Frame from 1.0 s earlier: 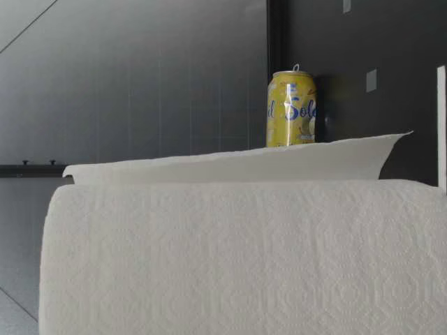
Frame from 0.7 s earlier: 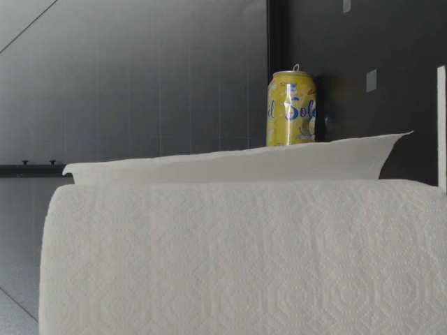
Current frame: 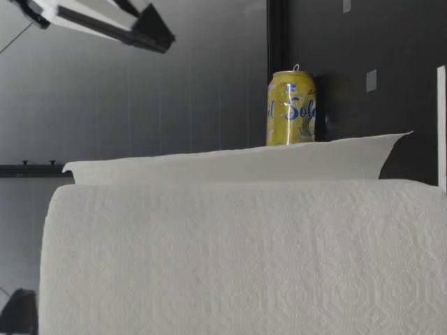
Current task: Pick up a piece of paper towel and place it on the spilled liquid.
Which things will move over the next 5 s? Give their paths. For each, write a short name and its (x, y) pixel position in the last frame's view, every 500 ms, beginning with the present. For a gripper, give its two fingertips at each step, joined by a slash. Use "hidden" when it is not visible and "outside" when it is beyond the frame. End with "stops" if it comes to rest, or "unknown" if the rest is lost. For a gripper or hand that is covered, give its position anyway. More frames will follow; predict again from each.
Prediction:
white paper towel sheet: (241, 165) (241, 165) (241, 164) (241, 164) (237, 162) (238, 155) (244, 140) (283, 114) (323, 43) (328, 29) (334, 14)
right gripper: (166, 51)/(174, 39) (152, 68)/(161, 60) (218, 134)/(231, 129) (199, 182)/(213, 179) (187, 174)/(201, 171) (187, 158)/(201, 155) (203, 129)/(217, 125) (254, 61)/(265, 56) (325, 0)/(335, 0) outside outside
left gripper: (22, 290)/(35, 292) (49, 298)/(57, 306) (50, 300)/(59, 308) (50, 300)/(59, 308) (50, 301)/(59, 309) (50, 301)/(59, 309) (52, 295)/(60, 304) (50, 298)/(59, 306) (50, 299)/(59, 307) (50, 301)/(58, 309) (49, 303)/(58, 311)

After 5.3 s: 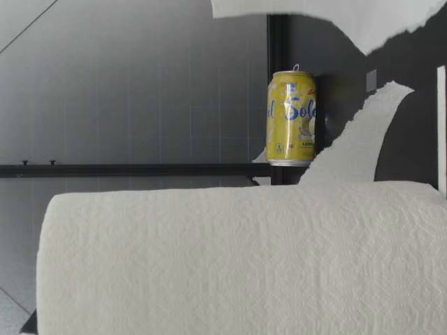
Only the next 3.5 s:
white paper towel sheet: (337, 6) (324, 14) (312, 17) (306, 30) (296, 37) (291, 39) (304, 35) (310, 33)
right gripper: outside outside outside (306, 22)/(312, 17) (298, 28)/(303, 24) (292, 31)/(298, 26) (287, 33)/(293, 27) outside
left gripper: (49, 304)/(57, 313) (18, 318)/(25, 321) outside outside outside outside outside outside

